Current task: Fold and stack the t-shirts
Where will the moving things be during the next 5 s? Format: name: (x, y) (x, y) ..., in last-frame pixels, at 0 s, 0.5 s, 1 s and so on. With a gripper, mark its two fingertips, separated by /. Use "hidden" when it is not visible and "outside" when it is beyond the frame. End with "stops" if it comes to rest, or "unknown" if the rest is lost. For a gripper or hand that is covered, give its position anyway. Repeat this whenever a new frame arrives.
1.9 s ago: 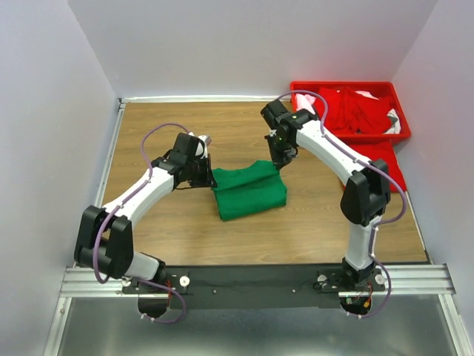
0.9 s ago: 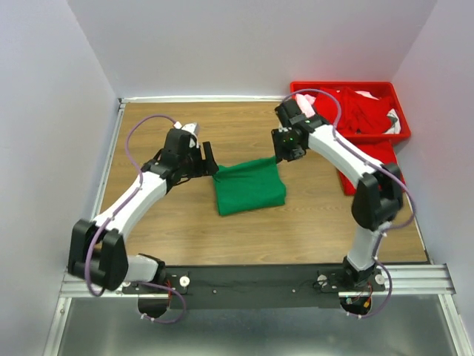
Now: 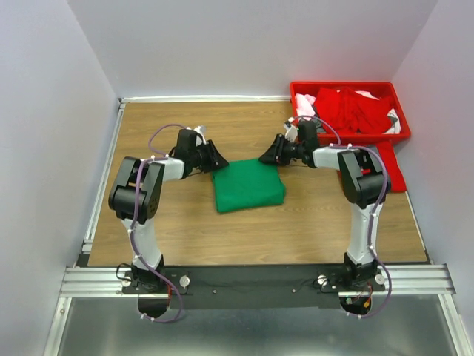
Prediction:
robot's left gripper: (221, 165)/(227, 162) (217, 158)/(225, 154) (220, 201)/(225, 198) (213, 192)/(219, 189) (210, 180)/(217, 176) (222, 157)/(224, 156) (213, 163)/(216, 160) (225, 154)/(240, 154) (272, 186)/(285, 194) (272, 192)/(283, 200) (274, 195)/(274, 195)
robot's right gripper: (259, 158)/(263, 161) (263, 153)/(266, 156) (270, 191)/(272, 195) (254, 189)/(257, 192) (239, 196)/(243, 200) (261, 142)/(264, 146) (271, 153)/(274, 155) (288, 142)/(300, 148) (311, 175)/(333, 185) (315, 184)/(338, 194) (312, 184)/(334, 195)

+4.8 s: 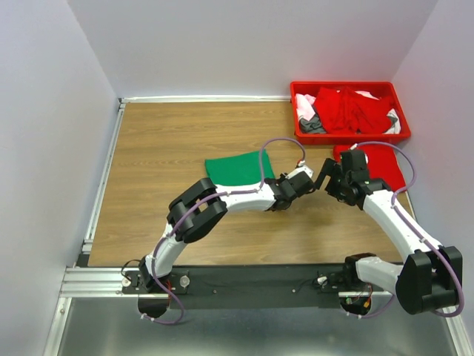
green t-shirt: (242, 179) (242, 180) (243, 181) (246, 182) (259, 181) (276, 181) (305, 174) (327, 167) (337, 163) (344, 161) (350, 163)
robot's left gripper: (274, 193)/(278, 196) (267, 195)/(267, 195) (269, 194)/(269, 194) (271, 196)/(271, 196) (262, 180)/(282, 189) (188, 140)/(209, 139) (172, 151)/(194, 149) stops
robot's right gripper: (315, 185)/(337, 195) (298, 183)/(316, 195) (274, 176)/(281, 192) (254, 186)/(256, 189) (263, 185)/(263, 185) (299, 181)/(299, 181) (332, 167)/(333, 167) (347, 156)/(348, 156) (353, 150)/(354, 150) (360, 147)/(360, 147) (372, 149)/(372, 149)

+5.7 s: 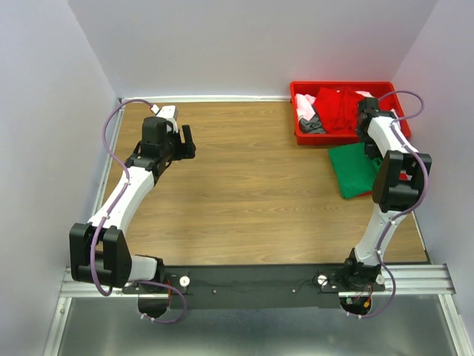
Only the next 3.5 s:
green t-shirt: (360, 169) (367, 171) (369, 171) (375, 170) stops
robot's left gripper: (173, 149)/(194, 147) (174, 149)/(195, 147) (175, 149)/(196, 147) (175, 149)/(196, 147) (170, 144)/(193, 142) (126, 147)/(154, 141) (101, 172)/(130, 161) (109, 174)/(137, 162)
robot's right gripper: (385, 162)/(386, 162) (391, 166)/(392, 166) (390, 165)/(405, 165) (398, 161)/(422, 163) (418, 134)/(445, 152) (414, 161)/(445, 181) (402, 176)/(432, 193) (401, 176)/(431, 193)

